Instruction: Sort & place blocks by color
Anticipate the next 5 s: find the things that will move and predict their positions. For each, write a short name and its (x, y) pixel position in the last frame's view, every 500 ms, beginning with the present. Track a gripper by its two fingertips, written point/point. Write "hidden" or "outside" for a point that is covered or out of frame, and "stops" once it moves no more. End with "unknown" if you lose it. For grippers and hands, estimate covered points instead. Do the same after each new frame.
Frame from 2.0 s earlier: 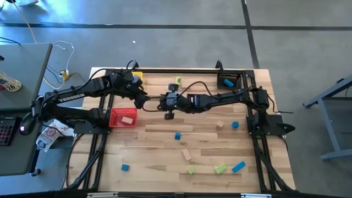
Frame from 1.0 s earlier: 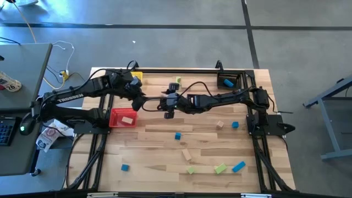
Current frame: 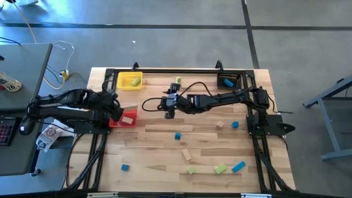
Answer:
robot's left gripper: (122, 109)/(123, 109) (122, 114)/(122, 115) (122, 114)/(124, 116) (123, 114)/(124, 116) (129, 101)/(131, 103) (130, 97)/(132, 100) (129, 94)/(131, 98) stops
robot's right gripper: (161, 101)/(163, 93) (161, 101)/(163, 93) (161, 101)/(163, 93) (162, 97)/(165, 89) (166, 82)/(170, 75) (168, 63)/(174, 59) (172, 66)/(178, 64) (173, 77)/(179, 75) (173, 83)/(179, 82) stops

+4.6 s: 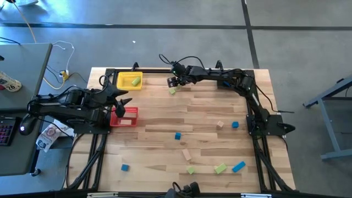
robot's left gripper: (129, 92)/(132, 98) (129, 92)/(132, 99) (129, 92)/(132, 99) (129, 92)/(132, 99) (129, 92)/(132, 99) (129, 92)/(132, 99) (131, 93)/(134, 99) (136, 94)/(140, 98) (142, 95)/(146, 99) (146, 94)/(150, 97) (147, 92)/(151, 96)
robot's right gripper: (174, 83)/(180, 82) (176, 84)/(180, 83) (177, 84)/(180, 83) (179, 85)/(180, 84) (184, 87)/(186, 86) (182, 88)/(183, 88) (163, 97)/(163, 96) (153, 102)/(153, 101) (153, 97)/(153, 96) (152, 99)/(152, 98) (150, 100)/(150, 99)

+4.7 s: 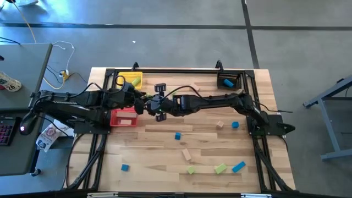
green rectangular block: (149, 96) (148, 96) (148, 96) (148, 96) (147, 96) (140, 87) (135, 80) hidden hidden hidden hidden
robot's left gripper: (146, 93)/(150, 96) (148, 94)/(151, 98) (148, 93)/(151, 97) (149, 95)/(151, 97) (147, 94)/(149, 97) (137, 87)/(140, 90) (129, 80)/(133, 82) (130, 80)/(133, 81) (130, 80)/(134, 82) (133, 80)/(138, 83) (140, 87)/(144, 91)
robot's right gripper: (151, 100)/(151, 98) (151, 98)/(151, 97) (151, 97)/(151, 96) (151, 98)/(151, 97) (151, 100)/(151, 95) (156, 100)/(156, 93) (162, 96)/(163, 89) (172, 97)/(173, 90) (175, 102)/(177, 95) (179, 116)/(180, 109) (178, 131)/(178, 124)

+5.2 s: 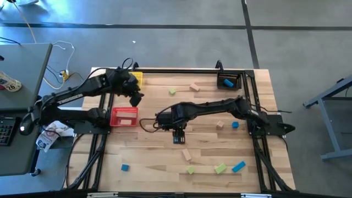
robot's left gripper: (140, 90)/(144, 95) (138, 96)/(140, 102) stops
robot's right gripper: (177, 134)/(177, 127) (183, 139)/(178, 133) (181, 135)/(175, 131) (180, 136)/(174, 132) (181, 136)/(175, 133) (181, 137)/(177, 134) (181, 135)/(179, 133) (183, 115)/(183, 111) (188, 105)/(188, 101) (206, 97)/(207, 94) (218, 84)/(221, 82)

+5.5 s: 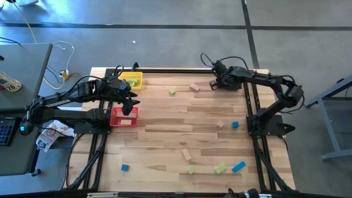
short wooden block: (195, 87) (195, 87) (195, 87) (195, 87) (195, 87) (195, 87) (195, 87) (195, 87) hidden (175, 106) (172, 105)
robot's left gripper: (137, 96)/(140, 102) (137, 97)/(140, 102) (139, 102)/(140, 109) (139, 102)/(140, 109) (139, 102)/(140, 109) (139, 102)/(140, 108) (139, 102)/(140, 108) (139, 102)/(141, 108) (141, 102)/(145, 107) (150, 100)/(154, 104) (154, 99)/(157, 103)
robot's right gripper: (221, 82)/(224, 81) (221, 81)/(227, 79) (214, 80)/(220, 77) (196, 76)/(200, 72) (194, 83)/(198, 79) (194, 87)/(198, 83) (195, 90)/(199, 86) (196, 92)/(198, 90) (189, 100)/(190, 97) (179, 109)/(180, 105) (169, 108)/(171, 104)

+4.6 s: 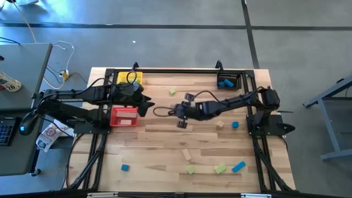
short wooden block: (175, 106) (172, 105) (168, 103) (166, 104) (165, 105) (163, 106) hidden hidden hidden hidden hidden
robot's left gripper: (151, 99)/(155, 104) (155, 98)/(158, 103) (165, 100)/(168, 105) (167, 101)/(169, 105) (168, 102)/(168, 103) (159, 106)/(160, 107) (141, 113)/(142, 114) (126, 113)/(127, 114) stops
robot's right gripper: (176, 110)/(177, 106) (169, 107)/(170, 103) (170, 104)/(171, 101) (170, 103)/(172, 100) (170, 105)/(171, 101) (169, 111)/(171, 104) (169, 113)/(172, 106) (171, 114)/(174, 107) (173, 116)/(176, 109) (177, 138)/(179, 131) (184, 155)/(185, 148)

